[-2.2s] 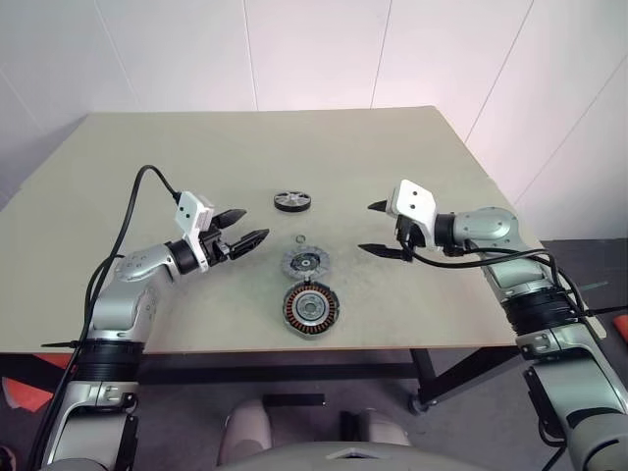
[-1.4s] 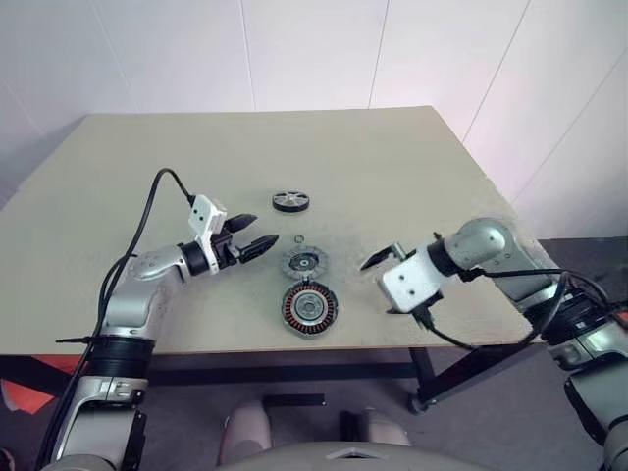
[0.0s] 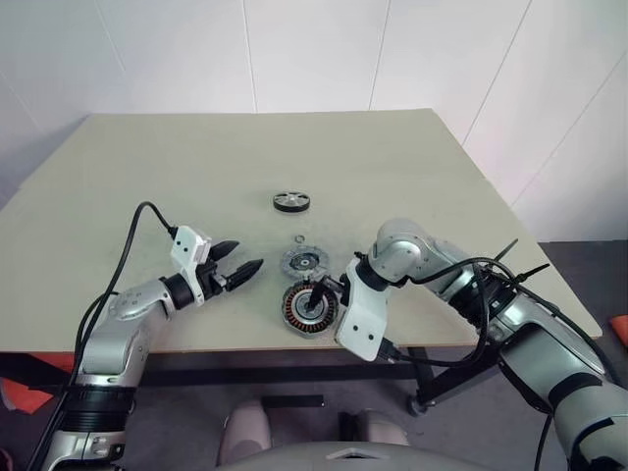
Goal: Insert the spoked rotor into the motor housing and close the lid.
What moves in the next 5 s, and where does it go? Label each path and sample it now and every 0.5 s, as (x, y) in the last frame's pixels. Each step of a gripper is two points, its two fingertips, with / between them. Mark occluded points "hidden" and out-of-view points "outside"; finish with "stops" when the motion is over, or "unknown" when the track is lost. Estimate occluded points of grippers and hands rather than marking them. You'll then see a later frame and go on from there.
motor housing with copper coils: (310, 309) (308, 306) (307, 303) (328, 290) (344, 254) (351, 243) (354, 241) (358, 241) (360, 241) hidden hidden
round gray motor lid: (304, 262) (302, 260) (301, 259) (320, 250) (341, 222) (352, 211) (358, 208) (360, 210) (362, 211) (366, 211) (373, 212)
left gripper: (239, 242)/(263, 260) (238, 247)/(263, 264) (237, 251)/(263, 268) (245, 246)/(271, 261) (251, 240)/(276, 257) (251, 236)/(276, 254) (245, 231)/(271, 248) (219, 216)/(247, 230) (203, 208)/(233, 220) (204, 210)/(234, 224) (206, 212)/(235, 225)
right gripper: (308, 307)/(341, 333) (310, 303)/(335, 324) (314, 301)/(331, 317) (333, 289)/(349, 304) (349, 254)/(365, 267) (345, 233)/(367, 254) (324, 217)/(350, 245) (311, 207)/(311, 242) (299, 205)/(286, 244) (293, 220)/(285, 246) (308, 225)/(303, 234)

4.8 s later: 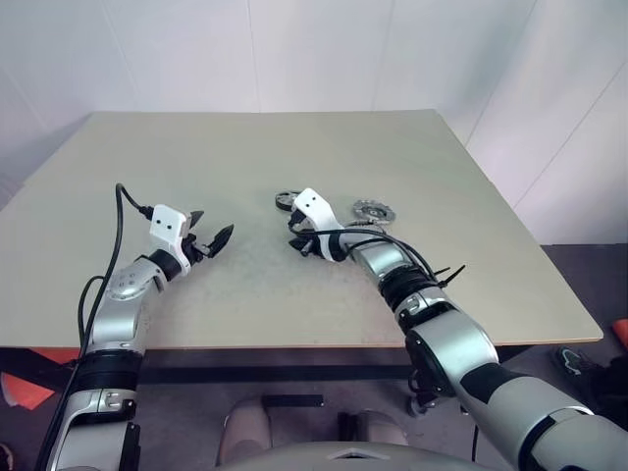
motor housing with copper coils: hidden hidden (359, 242) (362, 242) (362, 242) (358, 242) (361, 242) (360, 242) (362, 242) (365, 243) (373, 246)
small metal ring: hidden hidden hidden hidden hidden (359, 236) hidden hidden (363, 237) (365, 238) (373, 241)
left gripper: (204, 211)/(234, 225) (208, 213)/(237, 226) (215, 212)/(243, 227) (216, 211)/(244, 226) (216, 211)/(244, 226) (215, 210)/(242, 225) (214, 210)/(242, 225) (214, 210)/(242, 225) (228, 210)/(256, 218) (256, 204)/(276, 200) (289, 201)/(299, 197)
right gripper: (293, 232)/(289, 242) (329, 214)/(324, 222) (362, 210)/(358, 216) (353, 229)/(349, 235) (355, 230)/(351, 236) (355, 222)/(346, 245) (356, 227)/(350, 239) (357, 228)/(353, 235) (359, 206)/(354, 210) (363, 190)/(359, 193) (367, 191)/(362, 194)

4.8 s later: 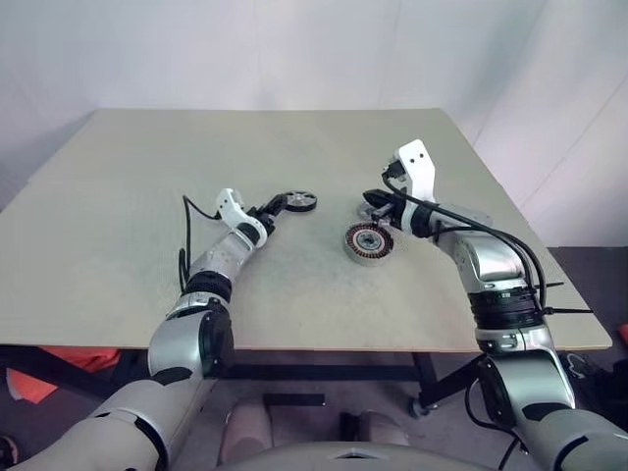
round gray motor lid: (379, 213) (390, 215) (390, 215) (390, 215) (388, 215) (388, 215) (388, 215) (388, 215) (388, 215) (392, 218) (395, 220)
spoked rotor: (298, 201) (308, 201) (311, 201) (315, 201) (348, 198) (372, 202) (381, 218) (382, 231) (380, 238) (375, 242) (373, 243)
left gripper: (278, 201)/(287, 197) (307, 201)/(316, 196) (306, 206)/(314, 201) (305, 210)/(311, 206) (335, 208)/(340, 205) (357, 213)/(363, 209) (367, 227)/(373, 222) (370, 239)/(375, 234) (369, 238)/(376, 230) (351, 228)/(361, 216) (321, 216)/(331, 204)
right gripper: (367, 191)/(362, 194) (368, 191)/(363, 194) (373, 196)/(368, 200) (378, 201)/(373, 205) (417, 208)/(411, 211) (445, 214)/(439, 217) (442, 216)/(436, 219) (439, 216)/(434, 219) (440, 216)/(435, 219) (421, 204)/(415, 207) (385, 218)/(379, 222)

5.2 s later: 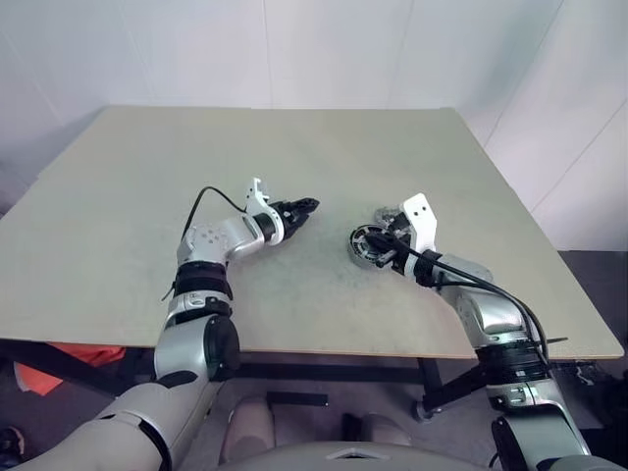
motor housing with copper coils: (373, 246) (373, 246) (370, 246) (369, 246) (371, 246) (372, 246) (369, 246) (367, 245) (358, 231) (338, 219) (318, 237)
round gray motor lid: (395, 220) (395, 220) (392, 219) (391, 219) (391, 218) (390, 218) (388, 217) (387, 217) (385, 216) (378, 213) hidden
spoked rotor: (374, 243) (374, 242) (371, 242) (370, 242) (372, 242) (373, 242) (371, 241) (368, 240) (360, 228) (341, 217) (320, 234)
left gripper: (310, 211)/(319, 201) (305, 218)/(314, 209) (296, 217)/(305, 208) (289, 213)/(298, 205) (280, 217)/(288, 210) (277, 220)/(285, 212) (277, 220)/(285, 212) (277, 220)/(286, 212) (275, 221)/(284, 213) (263, 218)/(272, 210) (220, 204)/(228, 197)
right gripper: (370, 233)/(364, 236) (389, 209)/(383, 213) (384, 226)/(378, 230) (393, 241)/(395, 255) (383, 237)/(392, 255) (382, 237)/(394, 253) (382, 240)/(393, 254) (382, 242)/(392, 255) (369, 226)/(379, 246) (348, 214)/(355, 241) (327, 227)/(324, 255)

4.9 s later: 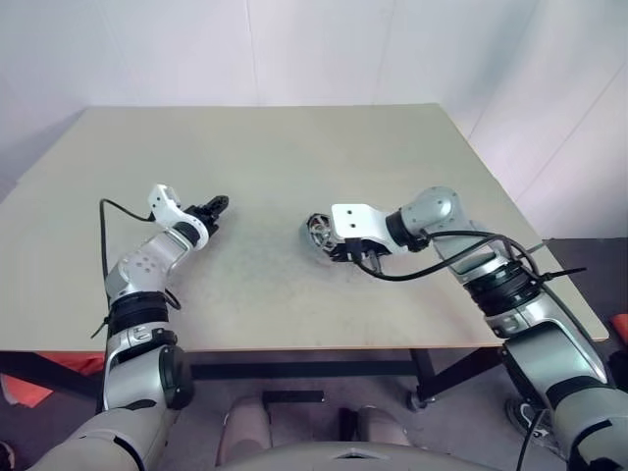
motor housing with copper coils: (321, 235) (305, 241) (304, 245) (302, 245) (301, 245) (301, 245) (301, 246) (301, 247) (298, 247) (300, 248) (305, 248)
round gray motor lid: hidden (351, 243) (352, 245) (350, 244) (348, 243) (348, 243) (348, 243) (348, 244) (345, 243) (331, 240) (311, 238)
spoked rotor: (324, 233) (307, 237) (304, 241) (302, 241) (301, 241) (301, 242) (301, 242) (301, 243) (298, 243) hidden hidden
left gripper: (220, 205)/(228, 197) (220, 202)/(228, 194) (226, 205)/(234, 196) (235, 206)/(243, 198) (238, 207)/(246, 199) (240, 209)/(248, 201) (245, 213)/(254, 205) stops
right gripper: (332, 227)/(329, 255) (310, 227)/(305, 255) (308, 207)/(300, 243) (312, 214)/(305, 236) (313, 221)/(309, 234) (324, 228)/(319, 236) (376, 224)/(371, 227) (377, 253)/(372, 249) (362, 250)/(357, 243) (335, 234)/(330, 228) (303, 219)/(298, 215)

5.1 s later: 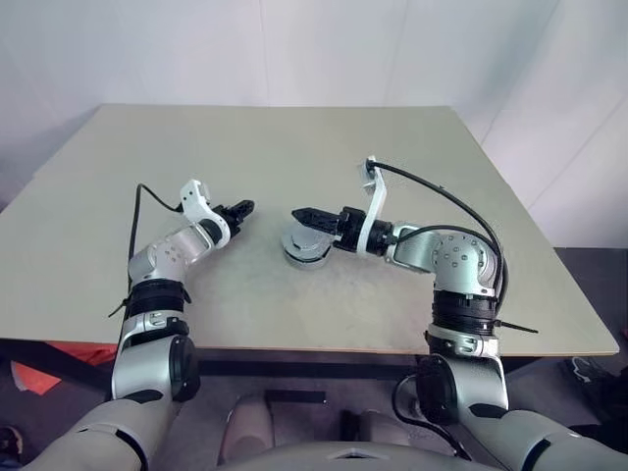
right gripper: (296, 216)/(291, 212) (306, 218)/(292, 227) (316, 221)/(292, 242) (315, 223)/(295, 241) (313, 224)/(299, 238) (314, 221)/(297, 240) (312, 221)/(294, 245) stops

